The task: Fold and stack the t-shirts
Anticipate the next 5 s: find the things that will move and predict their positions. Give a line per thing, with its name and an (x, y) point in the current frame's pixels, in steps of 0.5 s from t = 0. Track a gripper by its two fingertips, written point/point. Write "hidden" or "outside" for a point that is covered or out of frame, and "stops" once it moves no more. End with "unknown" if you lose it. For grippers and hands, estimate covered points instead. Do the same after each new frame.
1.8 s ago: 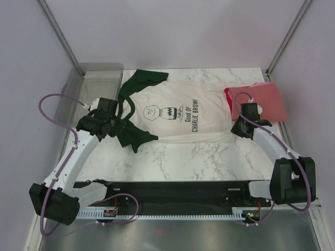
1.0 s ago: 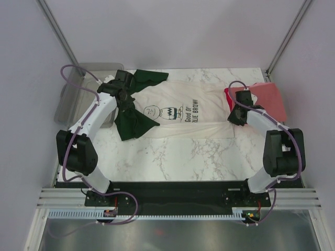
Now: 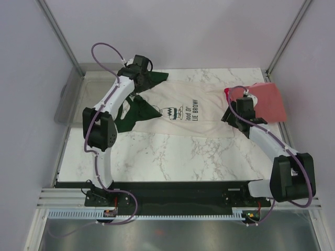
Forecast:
cream t-shirt with green sleeves: (171, 107) (171, 107) (173, 108) (176, 110) (177, 110) (177, 110) (177, 112) (176, 115) stops
robot's left gripper: (137, 94)/(150, 88) (132, 114)/(148, 107) (124, 125)/(137, 118) (128, 139)/(137, 134) (130, 135)/(137, 129) (128, 137)/(134, 131) (128, 133)/(128, 133) (118, 136)/(118, 136) (116, 142)/(122, 137) (123, 147)/(128, 142) (127, 142)/(129, 140)
robot's right gripper: (223, 117)/(234, 122) (224, 135)/(231, 141) (230, 133)/(230, 133) (237, 139)/(237, 139) (236, 139)/(236, 139) (236, 139)/(236, 139) (236, 139)/(236, 139) stops

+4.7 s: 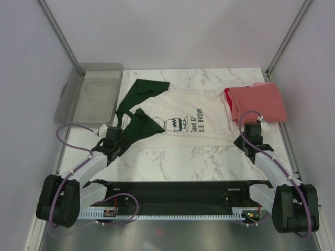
cream t-shirt with green sleeves: (175, 117) (175, 117) (174, 117) (174, 112) (173, 110) (174, 107) (175, 105) (175, 85) (177, 85) (173, 102) (173, 115)
robot's left gripper: (124, 148)/(129, 143) (127, 141)/(127, 141) (124, 139)/(124, 139) (120, 102)/(120, 102) (113, 115)/(113, 115) (82, 90)/(82, 90) (115, 57)/(115, 57) (107, 14)/(107, 14) (132, 93)/(132, 93) (125, 111)/(125, 111) (122, 141)/(122, 141)
robot's right gripper: (237, 141)/(237, 141) (237, 142)/(237, 142) (237, 138)/(237, 138) (244, 95)/(244, 95) (244, 110)/(244, 110) (279, 81)/(279, 81) (253, 65)/(253, 65) (267, 30)/(267, 30) (234, 94)/(234, 94) (233, 115)/(233, 115) (236, 138)/(236, 138)

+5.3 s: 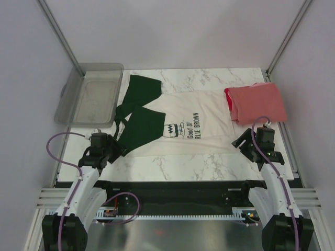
robot's left gripper: (119, 154)/(125, 147) (114, 138)/(126, 127) (121, 117)/(134, 108) (127, 94)/(140, 86) (132, 85)/(144, 79) (133, 86)/(145, 80) (137, 84)/(149, 79) (133, 83)/(145, 79) (133, 89)/(145, 85) (138, 90)/(141, 89) (137, 90)/(137, 90)
robot's right gripper: (232, 143)/(242, 152) (227, 128)/(235, 132) (219, 112)/(226, 114) (216, 91)/(224, 94) (216, 91)/(223, 93) (221, 90)/(231, 94) (221, 92)/(226, 94) (219, 92)/(225, 94) (217, 92)/(225, 94) (217, 93)/(227, 96) (218, 90)/(231, 93)

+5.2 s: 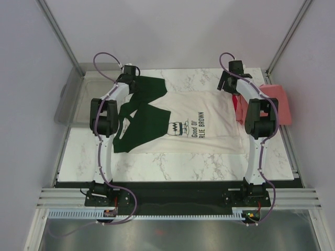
cream t-shirt with green sleeves: (178, 121) (176, 121) (176, 120) (176, 120) (176, 120) (176, 121) (177, 121) (177, 122) (177, 124) (177, 125) (177, 128)
robot's left gripper: (136, 90)/(136, 90) (134, 89)/(134, 89) (135, 89)/(135, 89) (135, 89)/(135, 89) (138, 89)/(138, 89) (137, 84)/(137, 84) (135, 85)/(135, 85) (139, 81)/(139, 81) (131, 92)/(131, 92) (126, 91)/(126, 91) (123, 101)/(123, 101)
robot's right gripper: (221, 90)/(233, 93) (222, 92)/(233, 95) (222, 90)/(232, 93) (226, 90)/(226, 90) (225, 91)/(225, 91) (229, 91)/(229, 91) (229, 94)/(229, 94) (231, 97)/(231, 97) (234, 100)/(234, 100) (237, 103)/(237, 103) (238, 110)/(238, 110)

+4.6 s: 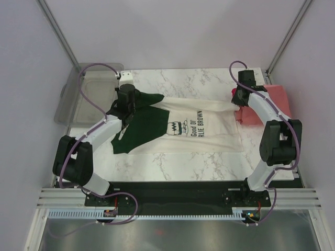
cream t-shirt with green sleeves: (177, 125) (177, 129) (178, 133) (178, 133) (178, 133) (178, 133) (178, 134) stops
robot's left gripper: (126, 92)/(126, 92) (123, 103)/(123, 103) (124, 122)/(125, 122) (124, 124)/(134, 122) (123, 124)/(137, 119) (121, 129)/(133, 123) (121, 128)/(132, 122) (121, 126)/(132, 121) (121, 127)/(133, 121) (125, 123)/(136, 118) (126, 121)/(135, 117)
robot's right gripper: (238, 103)/(238, 103) (238, 112)/(238, 112) (238, 125)/(245, 128) (219, 115)/(228, 118) (183, 113)/(191, 113) (158, 115)/(164, 115) (156, 125)/(158, 125) (161, 138)/(165, 138) (162, 142)/(169, 141) (153, 124)/(161, 123) (158, 123)/(160, 123)

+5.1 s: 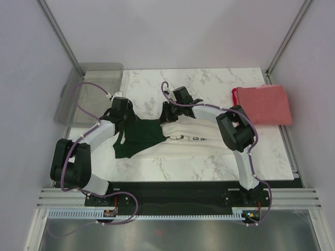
robot's left gripper: (126, 121)/(135, 118) (126, 121)/(135, 118) (129, 121)/(138, 118) (138, 122)/(140, 122) (137, 120)/(137, 120) (131, 127)/(131, 127) (129, 137)/(129, 137) (129, 145)/(129, 145) (131, 153)/(133, 151) (125, 149)/(134, 142) (123, 134)/(135, 126)
robot's right gripper: (159, 123)/(159, 123) (161, 129)/(161, 129) (162, 134)/(162, 134) (163, 135)/(163, 135) (166, 138)/(166, 138) (165, 143)/(165, 143) (165, 146)/(165, 146) (165, 147)/(165, 147) (164, 152)/(167, 151) (166, 155)/(170, 152) (152, 143)/(158, 140)

